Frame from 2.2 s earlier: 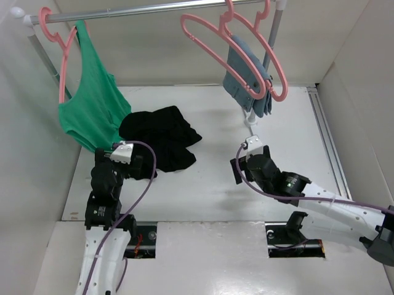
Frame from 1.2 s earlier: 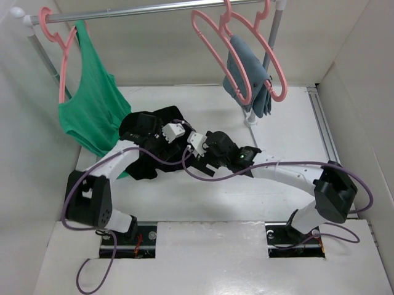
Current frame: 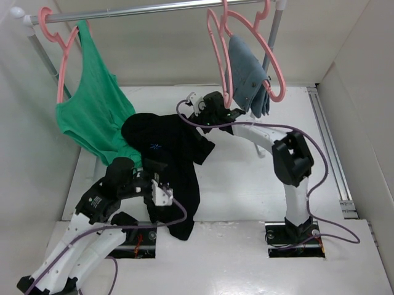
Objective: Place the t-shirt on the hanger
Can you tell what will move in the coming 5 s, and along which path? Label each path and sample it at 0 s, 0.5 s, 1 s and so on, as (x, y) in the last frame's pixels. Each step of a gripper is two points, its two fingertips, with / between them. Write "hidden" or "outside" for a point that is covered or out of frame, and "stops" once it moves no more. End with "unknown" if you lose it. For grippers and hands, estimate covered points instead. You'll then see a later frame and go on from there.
black t-shirt: (171, 165) (177, 167) (184, 171) (191, 174) (191, 174) (199, 180) (201, 182) (194, 187) stops
robot's left gripper: (167, 165)/(167, 190) (143, 148)/(162, 162) (163, 164)/(171, 183) (164, 184)/(160, 196) (164, 164)/(169, 182) (166, 140)/(176, 156) (186, 148)/(193, 166) (175, 166)/(175, 167) (164, 162)/(165, 177) (173, 139)/(185, 153) (170, 133)/(184, 148)
robot's right gripper: (190, 135)/(201, 122) (200, 146)/(200, 146) (246, 166)/(246, 166) (217, 157)/(229, 145) (200, 145)/(203, 141) (231, 165)/(231, 165) (233, 165)/(233, 165) (234, 167)/(234, 167) (225, 180)/(234, 164) (223, 172)/(231, 153) (221, 136)/(236, 111)

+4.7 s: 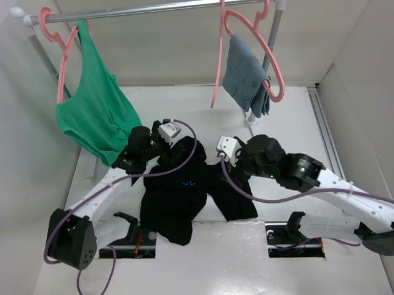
pink plastic hanger: (220, 51) (220, 51) (221, 51) (222, 51) (225, 51) (226, 52) (222, 45) (224, 44) (225, 49) (211, 90) (203, 142)
robot's left gripper: (170, 135)/(184, 149) (168, 136)/(182, 149) (160, 144)/(176, 158) (160, 146)/(176, 159) (159, 148)/(175, 161) (159, 148)/(175, 161) (159, 148)/(175, 161) (159, 148)/(175, 161) (159, 148)/(175, 161) (160, 130)/(177, 150) (176, 115)/(187, 142)
robot's right gripper: (223, 176)/(230, 155) (208, 77)/(234, 54) (193, 59)/(220, 48) (194, 60)/(221, 46) (228, 38)/(256, 25) (217, 52)/(236, 38) (214, 55)/(222, 49) (211, 56)/(219, 48) (210, 60)/(217, 50) (206, 107)/(209, 97) (204, 158)/(204, 148)

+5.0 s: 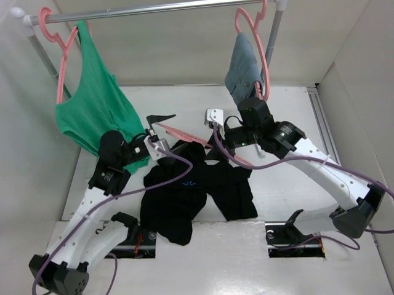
pink plastic hanger: (203, 144) (204, 147) (201, 148) (199, 148) (208, 147) (233, 142) (241, 138) (241, 139) (241, 140) (244, 138) (247, 137)
robot's left gripper: (176, 115)/(187, 142) (186, 139)/(186, 142) (186, 147)/(186, 149) (184, 148)/(184, 150) (177, 129)/(186, 155) (182, 140)/(190, 163) (183, 173)/(182, 175) (171, 178)/(168, 183) (179, 155)/(180, 168) (192, 151)/(194, 165) (190, 157)/(190, 159)
robot's right gripper: (204, 158)/(204, 148) (203, 162)/(203, 152) (195, 157)/(199, 133) (185, 151)/(186, 139) (192, 145)/(192, 145) (221, 132)/(221, 131) (229, 128)/(230, 127) (229, 128)/(230, 127) (226, 131)/(227, 130) (231, 127)/(232, 127) (239, 123)/(239, 123)

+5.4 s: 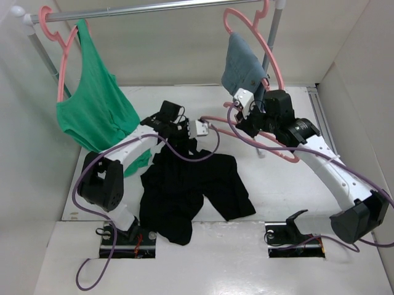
black t-shirt: (190, 185) (190, 181) (190, 180) (190, 180) (191, 176) (193, 174) (194, 173) (194, 174) (193, 173) (191, 172) (187, 169)
pink plastic hanger: (250, 135) (247, 140) (246, 152) (238, 151) (227, 141) (224, 140) (222, 139) (220, 139) (211, 136) (196, 128) (188, 121)
robot's left gripper: (188, 137)/(188, 139) (189, 127)/(190, 128) (185, 125)/(186, 126) (188, 126)/(188, 127) (194, 115)/(195, 116) (193, 121)/(195, 131) (180, 101)/(186, 124) (190, 123)/(189, 133) (184, 129)/(184, 131) (169, 141)/(170, 143) (164, 142)/(165, 143)
robot's right gripper: (236, 125)/(236, 124) (228, 134)/(229, 134) (232, 144)/(232, 143) (224, 142)/(225, 142) (215, 131)/(215, 131) (213, 120)/(213, 119) (211, 130)/(211, 129) (210, 130)/(211, 129) (204, 129)/(208, 120) (210, 135)/(219, 119) (198, 142)/(210, 132)

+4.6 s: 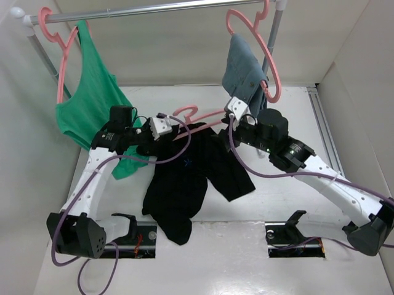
black t-shirt: (190, 171) (186, 169) (185, 169) (185, 174) (186, 179) (187, 179) (187, 180) (187, 181) (191, 181) (192, 181) (197, 178)
pink plastic hanger: (193, 127) (187, 119) (185, 117) (187, 132) (192, 152) (190, 154) (191, 152) (193, 153) (193, 152) (194, 151) (201, 145)
robot's left gripper: (166, 138)/(166, 140) (164, 141)/(165, 142) (164, 142)/(165, 143) (157, 152)/(158, 154) (154, 160)/(154, 162) (147, 158)/(147, 160) (150, 156)/(150, 157) (159, 157)/(159, 159) (162, 153)/(162, 155) (159, 150)/(159, 152) (162, 139)/(163, 144)
robot's right gripper: (210, 136)/(220, 121) (192, 141)/(204, 133) (182, 135)/(190, 132) (219, 138)/(219, 138) (241, 150)/(241, 150) (239, 144)/(239, 144) (225, 140)/(225, 140) (204, 149)/(211, 135) (201, 159)/(205, 142) (191, 150)/(191, 150) (207, 151)/(208, 150)

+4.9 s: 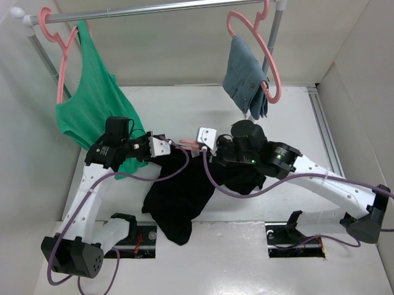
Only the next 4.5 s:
black t-shirt: (194, 180) (206, 172) (208, 131) (215, 93) (212, 82) (210, 82) (213, 87) (214, 90) (216, 90) (218, 90)
pink plastic hanger: (199, 150) (207, 131) (214, 73) (224, 42) (222, 30) (219, 33) (222, 41) stops
robot's left gripper: (163, 145)/(163, 147) (147, 113)/(162, 136) (127, 99)/(153, 116) (132, 103)/(157, 122) (132, 109)/(156, 127) (132, 110)/(156, 128) (135, 115)/(158, 133) (139, 135)/(160, 148) (133, 144)/(156, 152) (130, 145)/(152, 152)
robot's right gripper: (202, 152)/(202, 151) (212, 136)/(212, 135) (220, 82)/(220, 81) (226, 43)/(227, 42) (219, 32)/(219, 32) (214, 32)/(215, 32) (212, 54)/(232, 46) (217, 87)/(242, 68) (215, 163)/(230, 146) (241, 174)/(260, 168)

